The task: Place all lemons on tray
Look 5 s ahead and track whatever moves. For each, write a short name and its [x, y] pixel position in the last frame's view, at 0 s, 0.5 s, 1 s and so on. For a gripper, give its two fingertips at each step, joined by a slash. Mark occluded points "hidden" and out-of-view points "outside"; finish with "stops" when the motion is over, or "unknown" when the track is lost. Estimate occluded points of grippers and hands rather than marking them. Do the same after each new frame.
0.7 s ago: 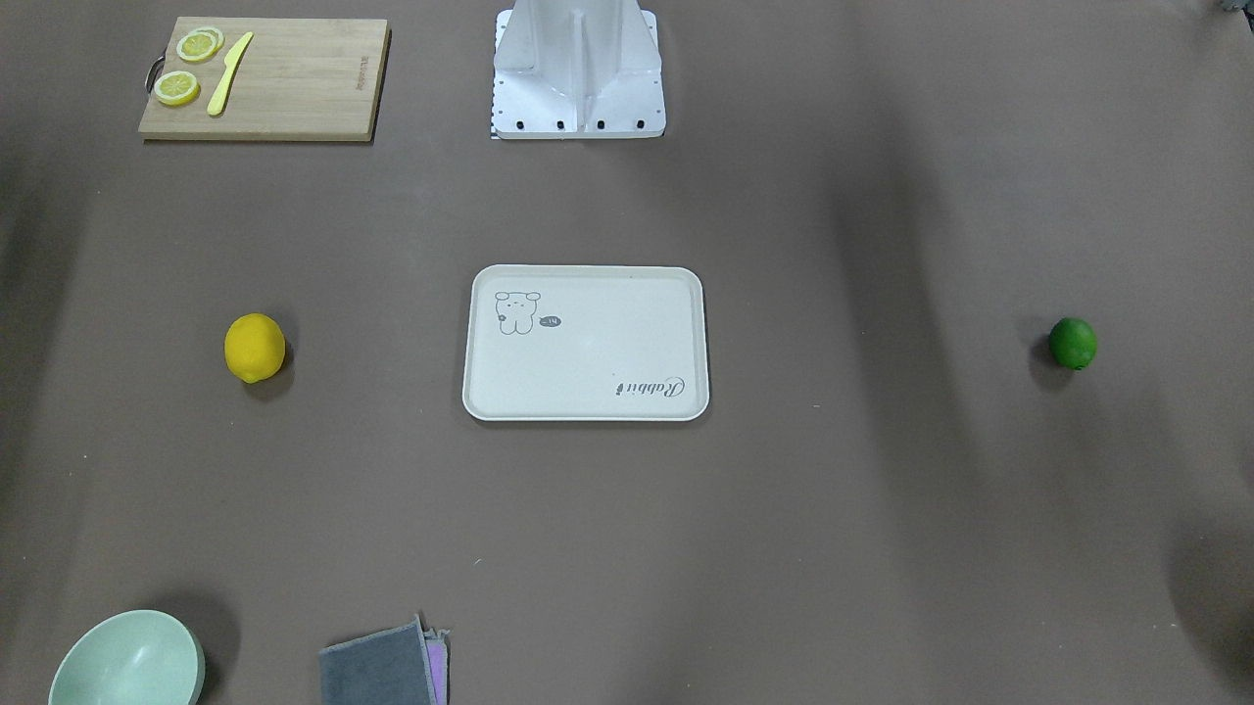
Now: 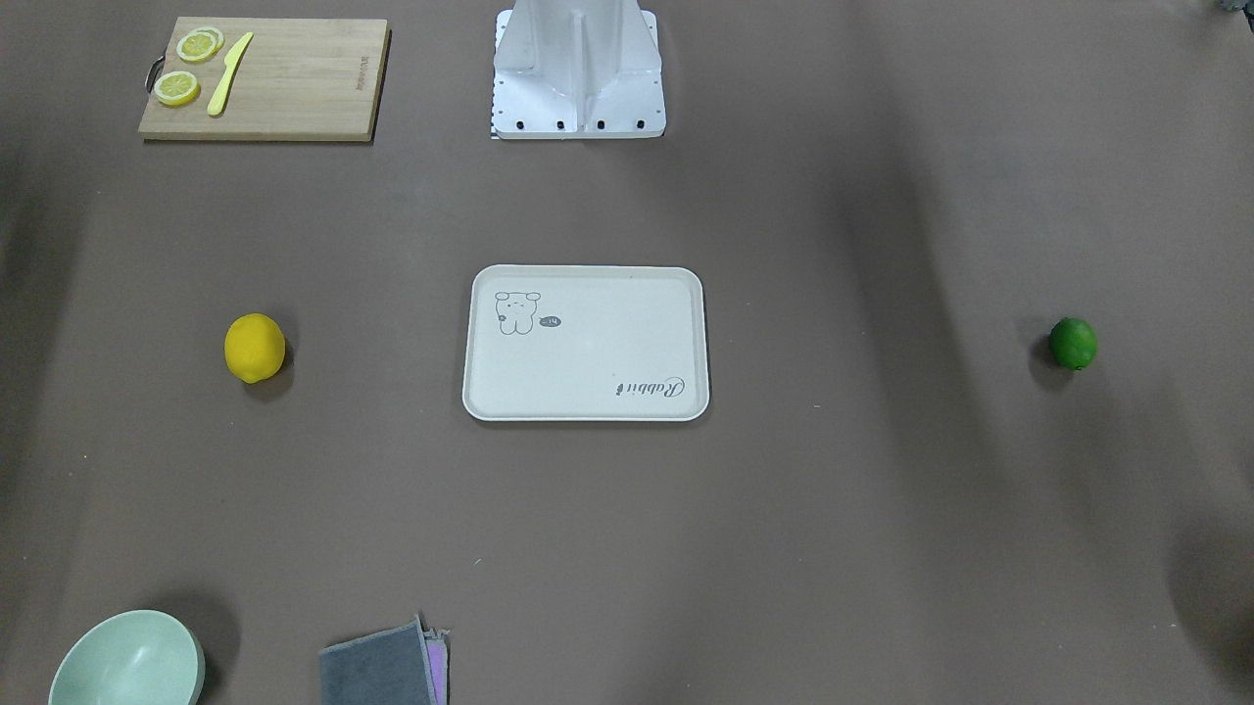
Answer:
yellow lemon: [255, 347] [255, 347] [255, 347] [255, 347] [255, 347] [255, 347] [255, 347] [255, 347] [262, 350] [272, 355] [356, 349]
green lime: [1072, 343] [1072, 343] [1072, 343] [1072, 343] [1072, 343] [1072, 343] [1072, 343] [1072, 343] [1064, 338] [1051, 331] [949, 331]
robot's left gripper: outside outside outside/[1248, 262] [1221, 348]/[1146, 337] [1158, 370]/[1089, 357] [1134, 369]/[1070, 357] [1113, 368]/[1050, 358] [1102, 353]/[1042, 343] [1090, 344]/[1034, 336] [1061, 329]/[1026, 325] [974, 321]/[938, 313]
robot's right gripper: outside outside [51, 339]/outside [205, 354]/[126, 355] [272, 356]/[197, 362] [271, 352]/[198, 363] [272, 346]/[201, 356] [281, 339]/[212, 352] [291, 331]/[227, 345] [292, 339]/[245, 350] [395, 338]/[347, 343]

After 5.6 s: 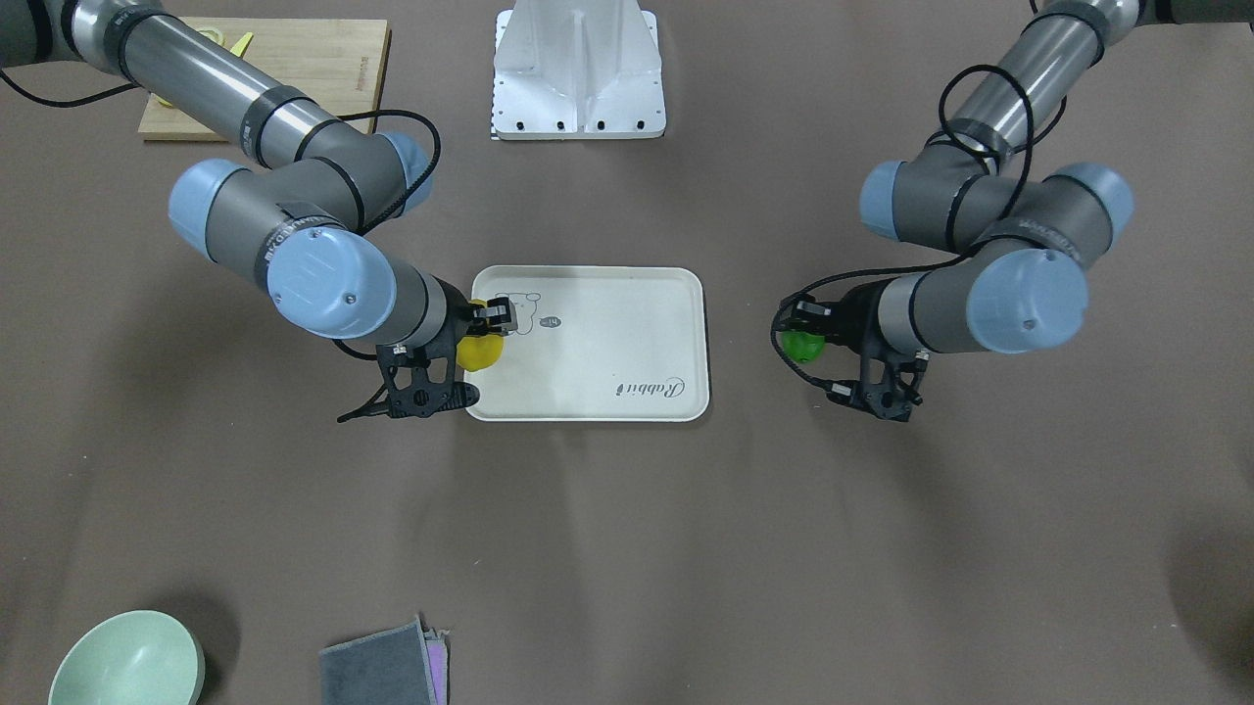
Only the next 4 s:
yellow lemon: [476, 337] [495, 342] [507, 345] stops
green lime: [801, 335] [708, 332] [649, 332] stops
robot's left gripper: [805, 334]/[772, 323] [692, 333]/[659, 323] [662, 329]/[627, 319] [729, 337]/[669, 323] [890, 359]/[826, 359] [1112, 348]/[1040, 348] outside/[1178, 312] outside outside
robot's right gripper: [503, 327]/[456, 334] [527, 333]/[483, 343] [526, 333]/[481, 343] [508, 357]/[440, 368] [379, 364]/[314, 378] [234, 299]/[175, 331] [69, 276]/outside outside outside

